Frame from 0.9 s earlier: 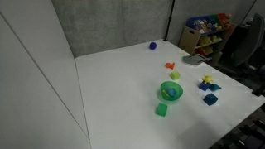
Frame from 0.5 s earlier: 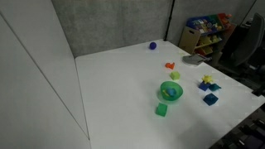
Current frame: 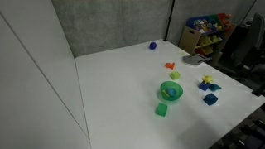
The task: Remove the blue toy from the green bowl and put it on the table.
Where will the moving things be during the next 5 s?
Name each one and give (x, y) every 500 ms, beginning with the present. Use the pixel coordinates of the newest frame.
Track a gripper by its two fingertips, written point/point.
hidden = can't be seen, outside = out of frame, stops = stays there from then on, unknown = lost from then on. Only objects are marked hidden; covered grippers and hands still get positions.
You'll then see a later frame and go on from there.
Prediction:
light blue toy: (171, 92) (171, 92) (171, 92) (171, 92) (171, 92) (171, 91) (171, 89) (171, 87) (173, 79) (184, 75) (191, 82)
gripper: outside/(247, 73) (237, 67)/(218, 72) (207, 70)/(192, 72) (192, 75)/(179, 78) (184, 82)/(173, 85) (179, 89)/(168, 92) (174, 90)/(165, 93) (171, 88)/(167, 89) (172, 78)/(168, 79) (183, 72)/(179, 72) (196, 77)/(191, 76)

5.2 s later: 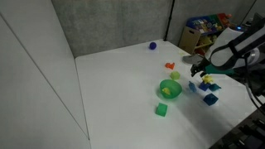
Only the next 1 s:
gripper: (200, 77)/(192, 76) (205, 73)/(192, 72) (210, 68)/(197, 67)

